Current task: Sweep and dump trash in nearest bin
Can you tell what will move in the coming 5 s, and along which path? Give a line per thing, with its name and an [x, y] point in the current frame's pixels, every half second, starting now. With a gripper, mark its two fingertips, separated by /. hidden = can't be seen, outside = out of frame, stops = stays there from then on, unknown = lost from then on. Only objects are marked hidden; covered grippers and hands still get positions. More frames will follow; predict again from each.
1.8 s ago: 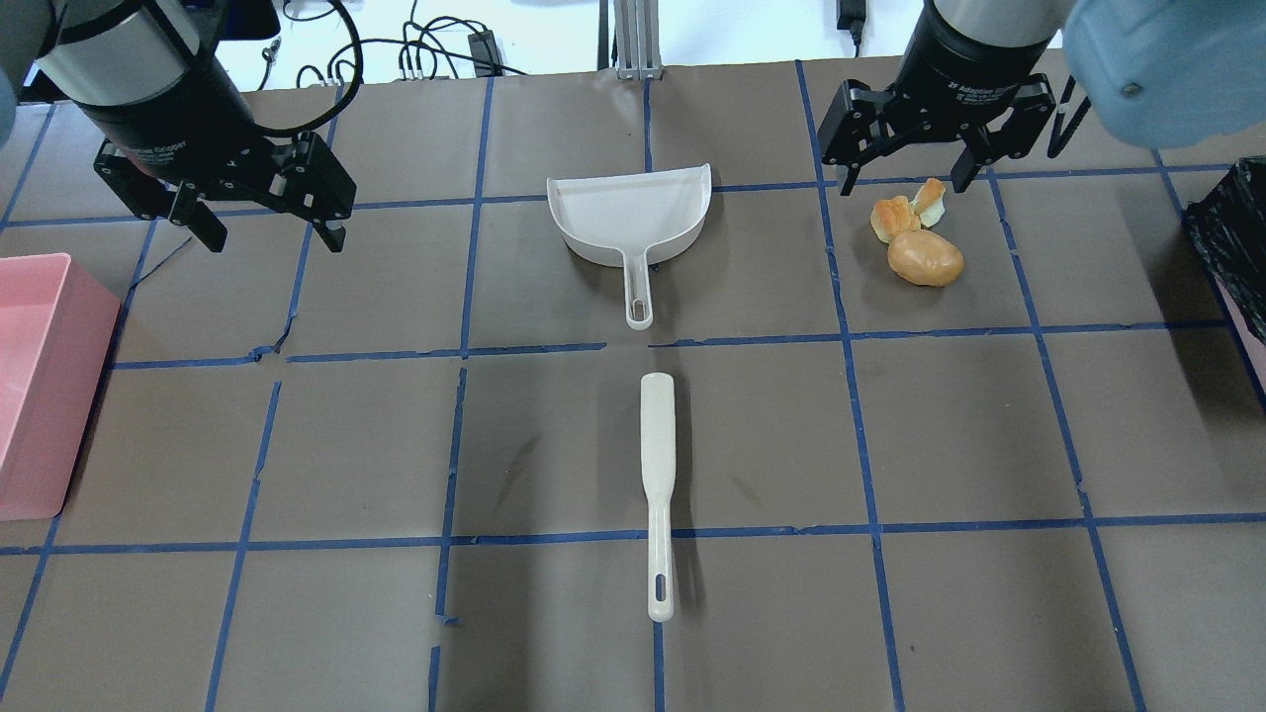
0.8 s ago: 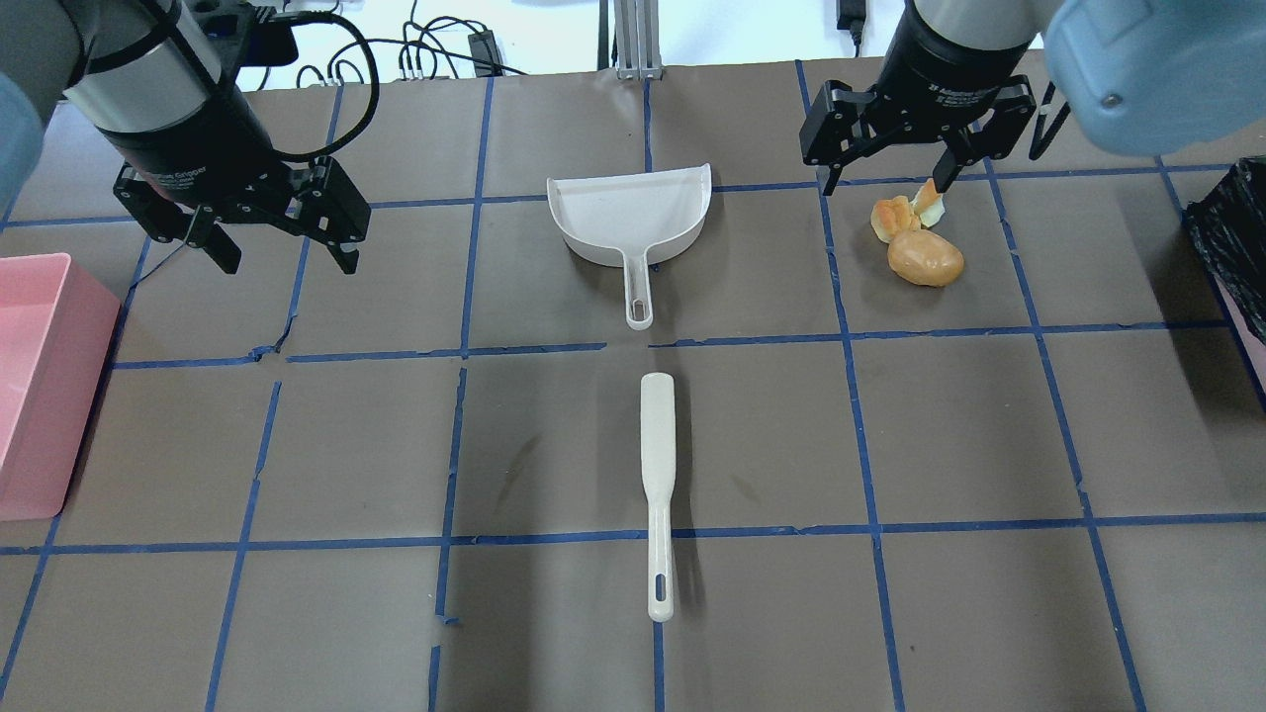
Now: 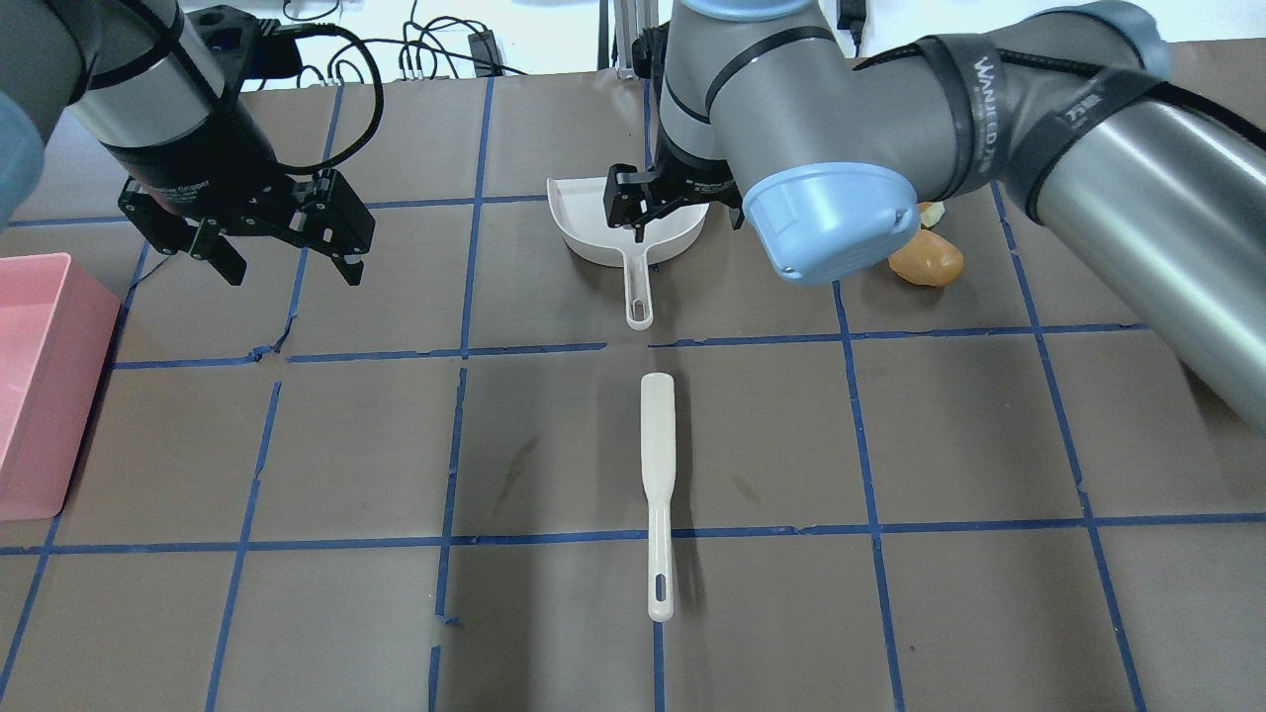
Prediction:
white dustpan: [631, 223] [631, 223] [631, 223] [631, 223] [630, 223] [626, 212] [635, 176] [727, 148] [870, 146] [983, 149] [1041, 180]
robot's left gripper: [246, 276]/[353, 275] [241, 279]/[349, 280] [241, 280]/[349, 280] [244, 280]/[351, 281] [245, 280]/[353, 281] [245, 279]/[353, 280] [250, 284]/[357, 285] [342, 351]/[444, 351] [478, 437]/[576, 437] [574, 509]/[666, 512] [628, 555]/[712, 561]
robot's right gripper: [642, 234]/[732, 224] [611, 235]/[693, 225] [588, 272]/[658, 262] [606, 299]/[666, 289] [616, 302]/[659, 295] [623, 297]/[648, 293] [655, 244]/[680, 238] [800, 200]/[825, 191] [974, 187]/[997, 173] [1129, 180]/[1143, 159] [1250, 174]/[1250, 150]

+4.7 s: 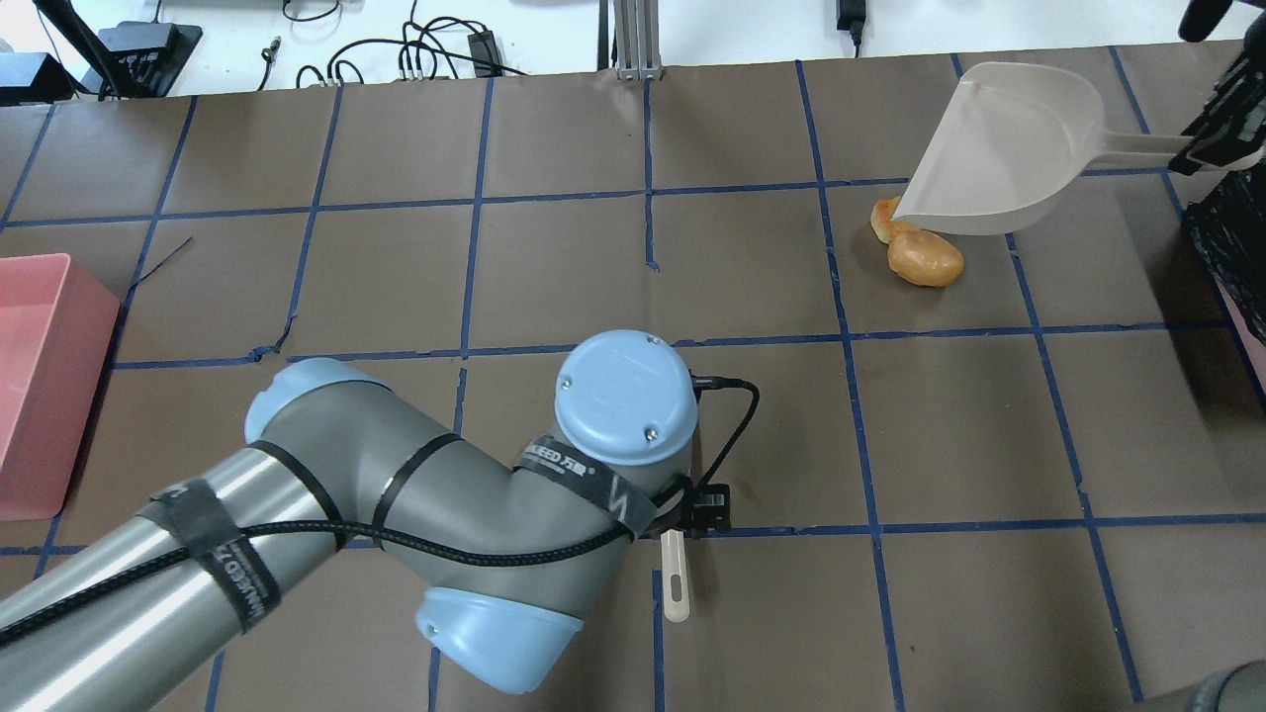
white dustpan: [1017, 150] [1054, 196] [1087, 238] [1080, 238] [1073, 234] [1065, 235] [1057, 236] [1050, 237] stops
white hand brush: [671, 487] [671, 487] [671, 487] [671, 487] [673, 481] [686, 447] [699, 413] [719, 371] [781, 277] [818, 230] [832, 235]
robot's left gripper: [599, 521]/[687, 526] [632, 568]/[714, 574] [635, 568]/[716, 575] [643, 571]/[710, 576] [651, 574]/[701, 578] [668, 570]/[692, 572] [674, 555]/[699, 557] [710, 454]/[735, 453] [785, 332]/[809, 331] [813, 297]/[836, 294] [839, 305]/[861, 301]
robot's right gripper: [1172, 172]/[1181, 150] outside/[1264, 155] [1251, 210]/[1240, 188] [1235, 213]/[1226, 192] [1223, 208]/[1214, 187] [1203, 196]/[1194, 175] [1190, 205]/[1179, 184] [1192, 206]/[1180, 185] [1189, 211]/[1179, 191] stops

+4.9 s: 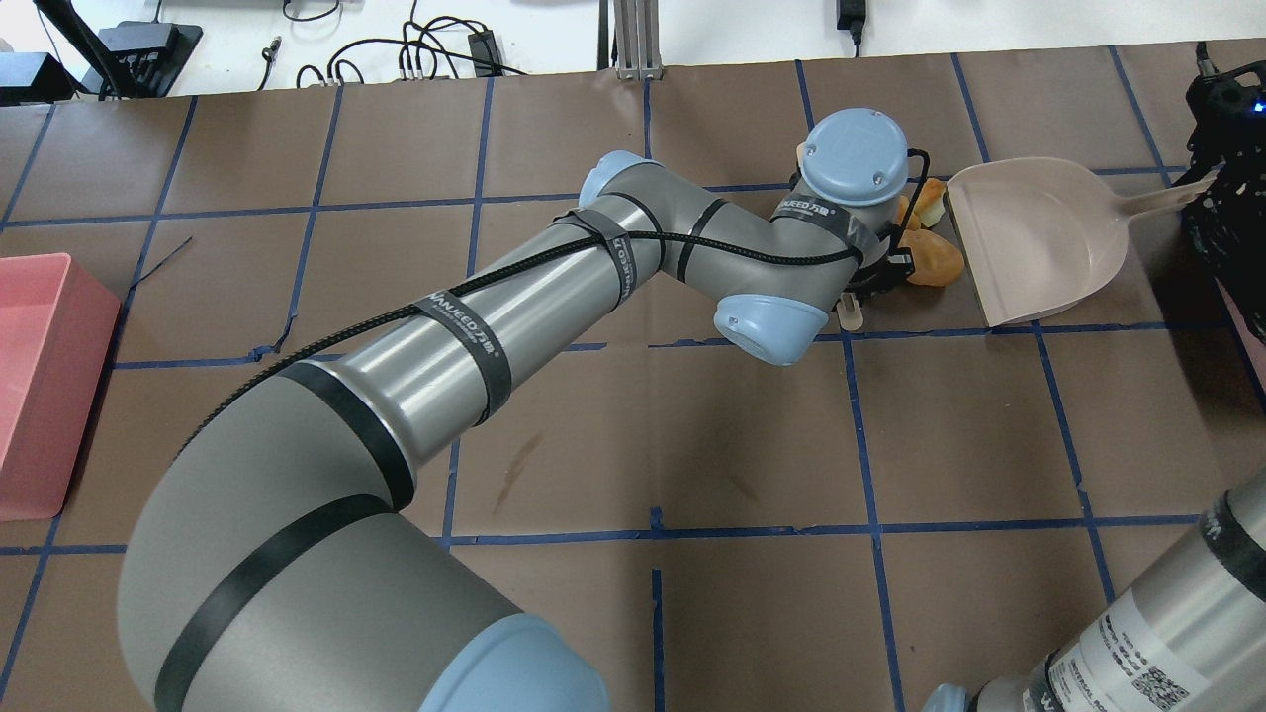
white dustpan: [1046, 235] [1046, 235] [1045, 235] [1042, 235] [1038, 235] [1032, 235] [1019, 235] [1001, 235] [993, 230] [994, 226] [1009, 220]
white hand brush: [827, 231] [868, 260] [888, 265] [906, 267] [929, 271] [951, 278] [966, 283] [974, 283] [968, 278] [928, 256] [863, 225]
round bread roll: [924, 257] hidden hidden hidden hidden hidden hidden hidden hidden hidden [1002, 256]
orange bread piece: [898, 216] hidden hidden hidden [947, 204] [962, 207] [978, 212] [986, 217] [980, 209] hidden [987, 204]
white and orange bread piece: [928, 202] hidden hidden hidden [959, 194] [973, 196] [981, 197] [978, 196] [972, 191] hidden [990, 182]
robot's left gripper: [833, 302]/[855, 298] [871, 330]/[893, 326] [890, 339]/[913, 335] [912, 336]/[934, 331] [933, 340]/[956, 336] [951, 354]/[974, 350] [971, 354]/[994, 351] [976, 359]/[999, 356] [967, 351]/[991, 349] [925, 332]/[948, 329] [862, 291]/[885, 287]
robot's right gripper: [1187, 215]/[1177, 194] [1185, 216]/[1176, 196] [1182, 213]/[1173, 193] [1179, 212]/[1170, 192] [1176, 214]/[1167, 194] [1168, 214]/[1159, 194] [1159, 218]/[1150, 198] [1132, 221]/[1123, 202] [1122, 221]/[1114, 201] [1123, 225]/[1115, 204] [1137, 214]/[1130, 193]

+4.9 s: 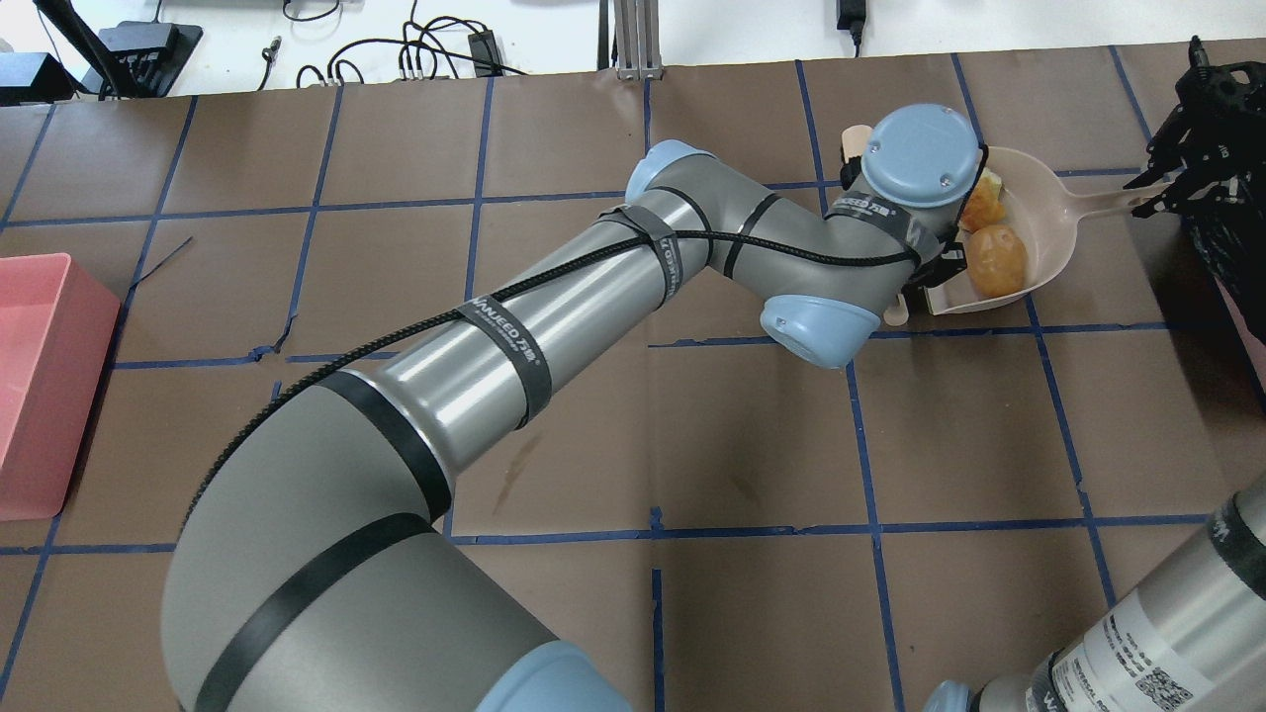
white dustpan: [1001, 223] [1066, 196] [1189, 169] [1248, 182] hidden hidden hidden hidden hidden hidden [1201, 166]
white hand brush: [876, 223] [765, 240] [674, 350] [647, 400] [644, 413] [648, 415] [649, 418] [648, 423] [651, 429] stops
round bread roll: [995, 259] [1058, 236] [1189, 212] hidden hidden hidden hidden hidden hidden hidden hidden
orange bread piece: [979, 208] [1042, 179] [1178, 152] hidden hidden hidden hidden hidden hidden hidden hidden
white and orange bread piece: [983, 186] [1044, 153] [1184, 124] hidden hidden hidden hidden hidden hidden hidden hidden
robot's left gripper: [875, 295]/[897, 292] [760, 318]/[782, 314] [669, 435]/[693, 433] [634, 486]/[658, 485] [635, 493]/[658, 491] [637, 493]/[660, 493] [635, 494]/[659, 494] [632, 501]/[656, 501] [630, 506]/[655, 506] [613, 506]/[671, 504] [612, 501]/[675, 499]
robot's right gripper: [1133, 218]/[1126, 197] [1207, 202]/[1201, 180] outside outside outside outside outside outside outside outside outside

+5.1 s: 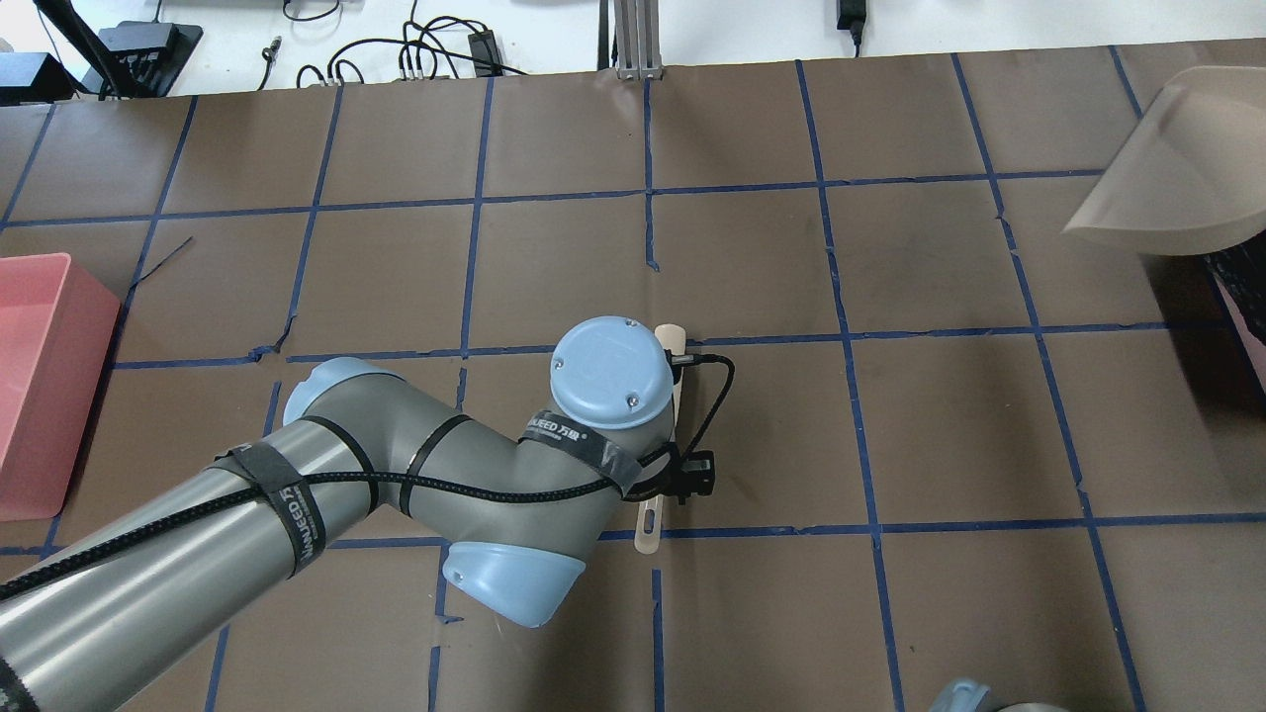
white dustpan: [1201, 166] [1077, 151] [963, 146] [857, 148] [778, 180] [716, 218] [685, 231] [659, 233] [641, 241] stops
robot's left gripper: [611, 497]/[675, 495] [567, 427]/[645, 418] [499, 364]/[582, 357] [416, 297]/[504, 294] [333, 259]/[425, 260] [308, 246]/[407, 247] [303, 242]/[405, 242] stops
robot's right gripper: outside [1218, 175]/[1240, 154] [1039, 175]/[1064, 161] [924, 196]/[950, 185] [818, 232]/[844, 225] [744, 280]/[769, 273] [691, 291]/[716, 286] [652, 300]/[678, 297] [637, 314]/[664, 311] [627, 312]/[683, 306] [673, 256]/[756, 251]

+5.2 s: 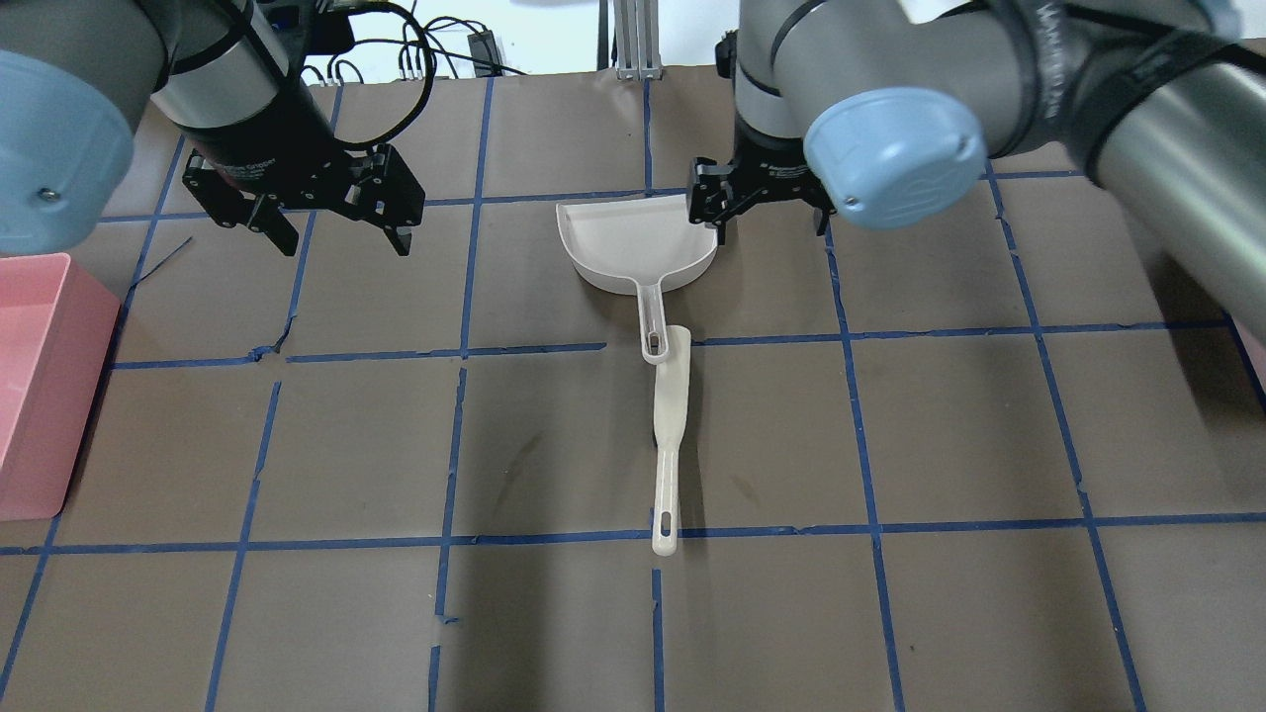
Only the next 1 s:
robot's right gripper: [720, 239]/[810, 232] [832, 220]/[938, 217] [848, 216]/[956, 216]

